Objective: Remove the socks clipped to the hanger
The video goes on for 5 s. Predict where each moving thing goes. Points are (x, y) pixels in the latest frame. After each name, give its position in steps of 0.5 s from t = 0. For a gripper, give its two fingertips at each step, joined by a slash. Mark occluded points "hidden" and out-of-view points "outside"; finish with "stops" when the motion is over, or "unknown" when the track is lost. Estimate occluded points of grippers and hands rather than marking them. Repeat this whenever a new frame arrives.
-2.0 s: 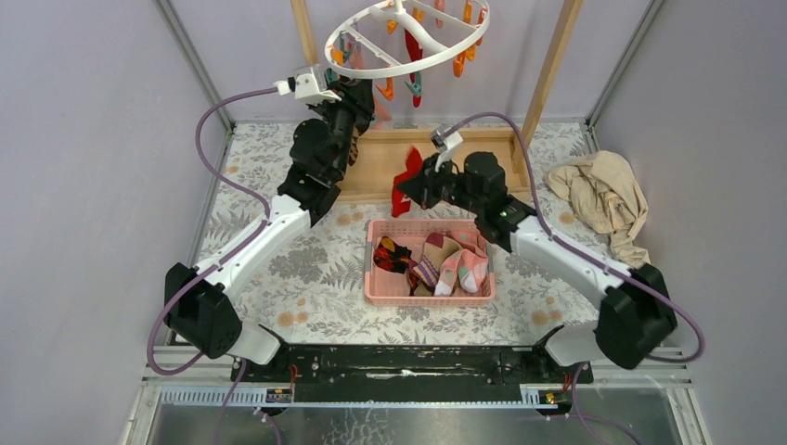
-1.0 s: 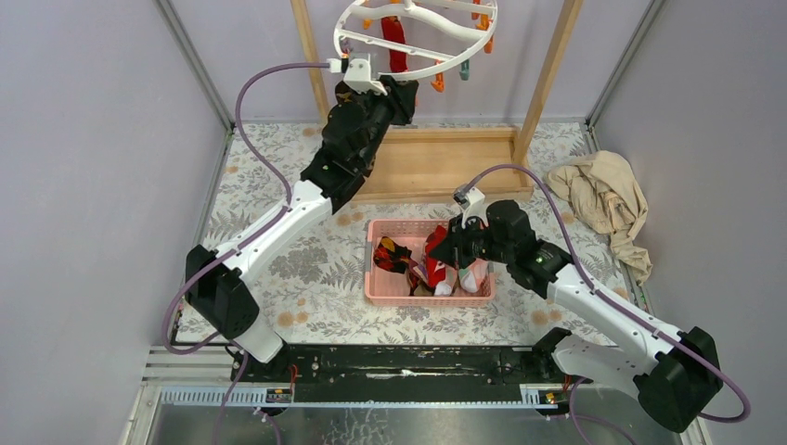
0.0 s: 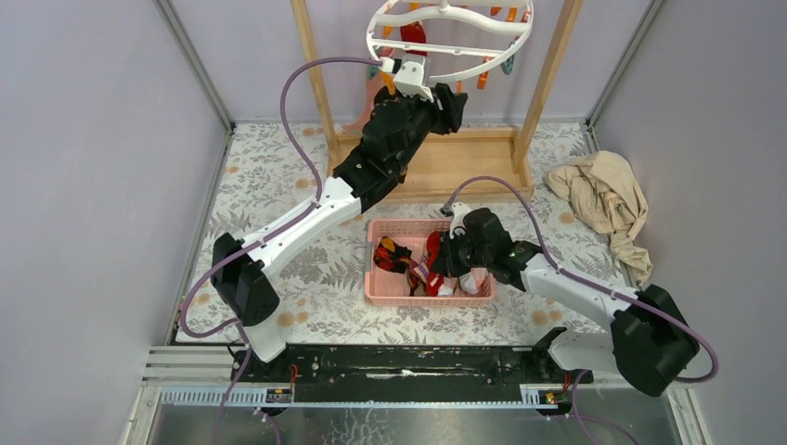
pink sock with green patches: (368, 101) (382, 102) stops
robot's left gripper: (441, 90)/(466, 94) (426, 96)/(464, 105) (418, 116)/(453, 131) (392, 150)/(424, 166) (373, 185)/(405, 194) (360, 206)/(393, 210) (335, 212)/(370, 209) (343, 189)/(377, 186) (371, 143)/(405, 143) (383, 139)/(400, 140) (393, 132)/(395, 132)
robot's right gripper: (432, 269)/(433, 268) (428, 266)/(447, 261) (425, 241)/(450, 232) (429, 259)/(455, 251) (428, 263)/(456, 256) (431, 260)/(458, 251) (416, 232)/(443, 225) (418, 227)/(443, 221) (430, 235)/(451, 230) (430, 238)/(450, 234) (427, 241)/(448, 236)

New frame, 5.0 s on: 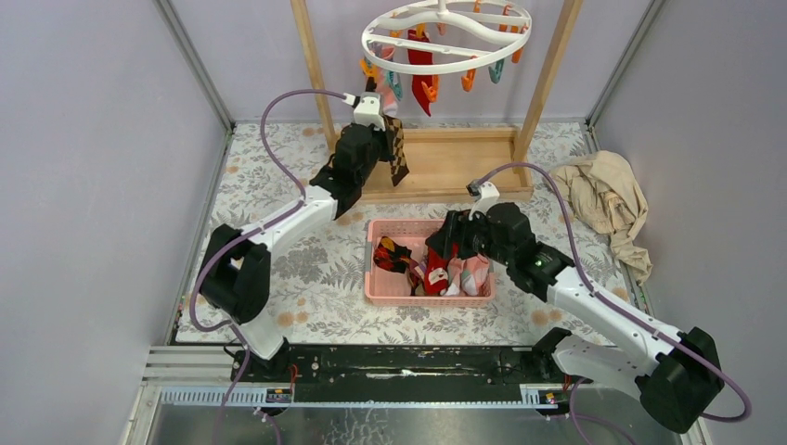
brown argyle sock: (392, 138) (385, 142) (407, 145) (435, 137) (450, 137) (437, 141) (424, 144) (413, 148) (409, 150) stops
robot's left gripper: (392, 132)/(394, 132) (386, 136)/(388, 136) (409, 138)/(411, 138) (446, 131)/(448, 131) (458, 134)/(460, 135) (439, 142)/(443, 142) (433, 147)/(437, 148) (415, 150)/(429, 153) (391, 147)/(420, 152) (337, 143)/(371, 144) (346, 119)/(376, 123)
robot's right gripper: (427, 241)/(448, 236) (422, 216)/(443, 210) (424, 214)/(445, 208) (440, 205)/(461, 201) (446, 192)/(471, 190) (426, 187)/(454, 181) (414, 186)/(435, 179) (417, 186)/(417, 186) (416, 188)/(416, 188) stops

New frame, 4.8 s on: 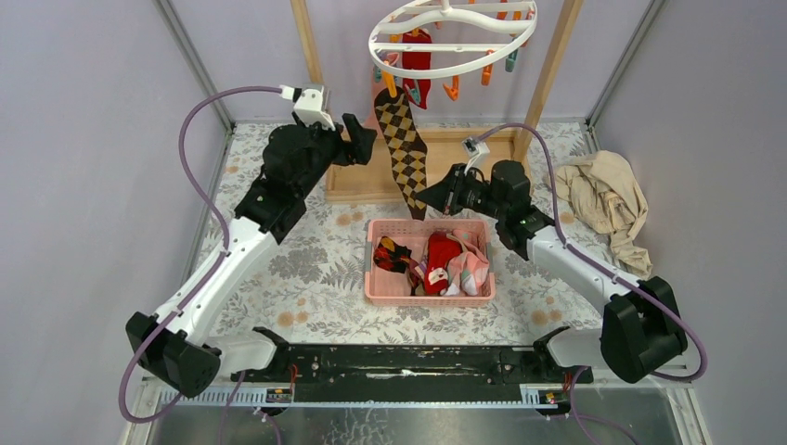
brown argyle sock: (403, 151) (405, 152) (405, 152) (405, 152) (405, 152) (405, 152) (407, 154) (410, 156) (415, 161) (425, 190) (435, 218)
robot's left gripper: (345, 127)/(377, 131) (347, 96)/(370, 103) (367, 89)/(384, 99) (373, 81)/(388, 89) (384, 76)/(396, 83) (385, 71)/(393, 75) (389, 68)/(393, 70) (390, 69)/(393, 71) (387, 69)/(392, 71) (384, 72)/(391, 75) (375, 102)/(388, 106)
robot's right gripper: (418, 195)/(418, 195) (419, 197)/(419, 197) (419, 198)/(419, 198) (419, 198)/(419, 198) (419, 197)/(419, 197) (419, 197)/(419, 197) (419, 197)/(419, 197) (420, 200)/(420, 200) (435, 202)/(435, 202) stops

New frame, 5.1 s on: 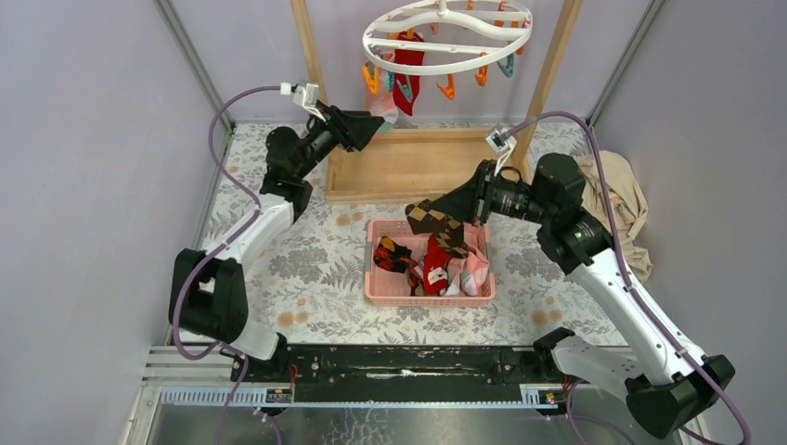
brown argyle sock: (438, 226) (411, 238) (407, 252) (400, 265) stops
long red sock: (407, 71) (427, 64) (417, 69) stops
robot's left gripper: (372, 111)/(385, 115) (346, 132)/(363, 136) (360, 174)/(376, 174) (362, 183)/(382, 184) (353, 184)/(380, 184) (345, 196)/(374, 194) (343, 199)/(372, 197) (338, 196)/(369, 193) (347, 162)/(381, 162) (358, 122)/(392, 127) (356, 119)/(388, 123)
robot's right gripper: (432, 203)/(432, 203) (414, 227)/(414, 227) (412, 257)/(412, 257) (402, 270)/(414, 265) (407, 246)/(429, 234) (420, 266)/(443, 257) (416, 269)/(439, 261) (428, 258)/(452, 250) (431, 260)/(455, 253) (426, 268)/(449, 261) (425, 268)/(447, 261)

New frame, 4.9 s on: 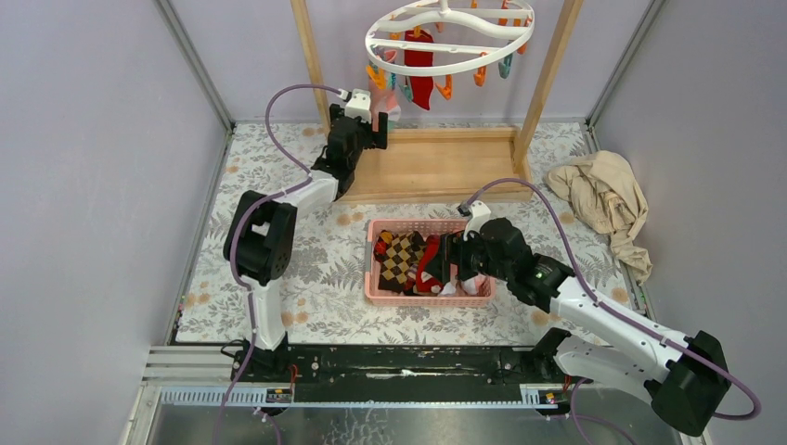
pink sock with green patches: (384, 111) (384, 113) (387, 119) (390, 122) (390, 122) (393, 122) (400, 127) (388, 133) (372, 145) (375, 149) (395, 154)
long red sock: (419, 69) (419, 69) (420, 69) (422, 68) (421, 68) (420, 69) (418, 69) (414, 70) (393, 73) (397, 64) (391, 75)
robot's left gripper: (353, 118)/(386, 123) (363, 119)/(393, 122) (374, 116)/(375, 116) (363, 122)/(385, 123) (370, 119)/(396, 122) (379, 112)/(402, 115) (396, 111)/(398, 111) (386, 124)/(387, 124) (368, 136)/(368, 136) (371, 136)/(372, 136) (391, 141)/(392, 141)
robot's right gripper: (425, 267)/(448, 260) (423, 271)/(446, 263) (422, 272)/(444, 265) (422, 276)/(444, 270) (422, 277)/(444, 271) (421, 281)/(444, 275) (421, 279)/(443, 273) (421, 277)/(444, 270) (422, 274)/(445, 267) (422, 260)/(446, 251) (435, 228)/(463, 218)

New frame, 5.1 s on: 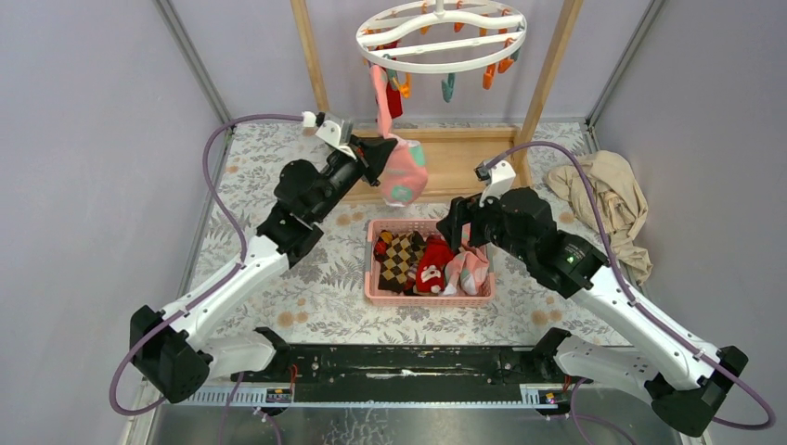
pink sock with green patches: (400, 155) (440, 152) (481, 140) (499, 133) (483, 140) (440, 149) (423, 150) (419, 149) (420, 145) (436, 134) (472, 127)
long red sock: (390, 77) (374, 88) (377, 100) (376, 117) (382, 118) (384, 119) (383, 118) (377, 117) (377, 114) (377, 112) (369, 120)
robot's left gripper: (398, 140)/(398, 140) (443, 131)/(443, 131) (493, 107)/(494, 108) (514, 99)/(516, 100) (495, 129)/(502, 135) (456, 142)/(474, 158) (397, 144)/(431, 159) (345, 168)/(385, 172) (333, 177)/(373, 180) (331, 180)/(371, 183) (335, 183)/(375, 187)
robot's right gripper: (438, 224)/(468, 214) (455, 223)/(488, 214) (465, 229)/(499, 221) (466, 234)/(501, 228) (464, 237)/(498, 230) (448, 233)/(482, 226) (431, 216)/(464, 210) (402, 184)/(434, 181) (416, 163)/(427, 164) (443, 150)/(444, 150) (498, 119)/(499, 120)

